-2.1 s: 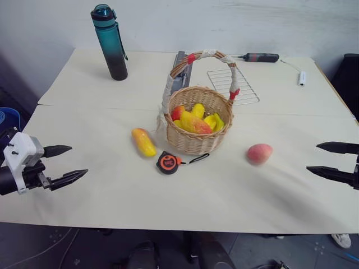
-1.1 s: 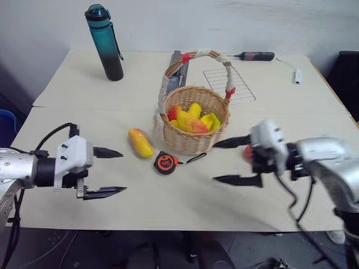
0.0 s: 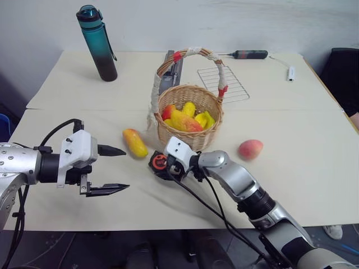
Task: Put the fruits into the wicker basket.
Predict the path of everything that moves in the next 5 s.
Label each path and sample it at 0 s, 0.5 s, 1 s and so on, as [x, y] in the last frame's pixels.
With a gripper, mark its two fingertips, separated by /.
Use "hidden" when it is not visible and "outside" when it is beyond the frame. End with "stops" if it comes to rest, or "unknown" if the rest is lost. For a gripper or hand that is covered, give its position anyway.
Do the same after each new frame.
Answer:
black and orange tape measure: [160, 163] [181, 159] [320, 133] [302, 157] [306, 159] [310, 161] [311, 162] [311, 162] [312, 163] [315, 164] hidden
yellow-red mango: [135, 143] [140, 142] [138, 143] [138, 143] [140, 143] [143, 142] [145, 141] [148, 139] [157, 132] [179, 123] [220, 96]
pink peach: [251, 150] [256, 151] [251, 151] [252, 150] [255, 151] [259, 153] [260, 153] stops
wicker basket: [188, 107] [194, 108] [190, 109] [190, 108] [193, 108] [197, 108] [199, 108] [200, 108] stops
left gripper: [126, 154]/[130, 186] [153, 140]/[158, 175] [176, 128]/[179, 164] [173, 129]/[177, 163] [137, 139]/[147, 164] [94, 151]/[113, 166] [115, 146]/[130, 154] [144, 141]/[149, 145] [157, 134]/[160, 140] [169, 120]/[176, 135] [208, 99]/[216, 110]
right gripper: [159, 156]/[154, 171] [181, 150]/[176, 170] [315, 129]/[305, 141] [297, 151]/[288, 157] [277, 138]/[273, 153] [252, 122]/[252, 151] [241, 121]/[240, 155] [237, 123]/[233, 156] [241, 121]/[234, 154] [251, 121]/[240, 149] [255, 124]/[242, 151]

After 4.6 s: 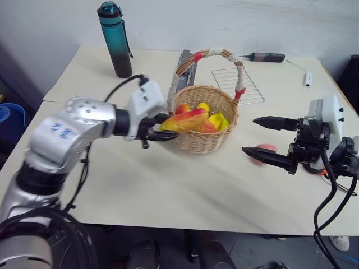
black and orange tape measure: [315, 164] hidden [314, 163] [312, 161] [309, 160] [309, 160] [309, 160] hidden hidden [304, 156] [306, 156]
yellow-red mango: [184, 121] [218, 98] [210, 108] [203, 109] [200, 109] [199, 109] [197, 109] [197, 107] [195, 107] stops
pink peach: [264, 154] [263, 153] [261, 153] [260, 152] [258, 151] [258, 150] [251, 133] [222, 109] [211, 112] [208, 112] [209, 109]
wicker basket: [204, 108] [202, 108] [201, 108] [200, 108] [197, 108] [196, 107] [194, 107] [194, 106] [193, 105] [191, 102] [193, 98]
left gripper: [172, 118]/[179, 134] [206, 99]/[215, 112] [197, 99]/[210, 120] [161, 103]/[172, 130] [150, 115]/[155, 145] [164, 118]/[168, 150] [162, 110]/[169, 143] [154, 105]/[164, 136] [155, 103]/[166, 135] [155, 100]/[167, 134] [153, 98]/[165, 130]
right gripper: [252, 120]/[242, 149] [259, 122]/[246, 149] [280, 115]/[261, 140] [308, 135]/[286, 156] [316, 151]/[295, 167] [270, 145]/[252, 155] [254, 132]/[240, 138] [226, 105]/[208, 115] [233, 98]/[213, 109] [243, 90]/[225, 98] [230, 85]/[220, 87]

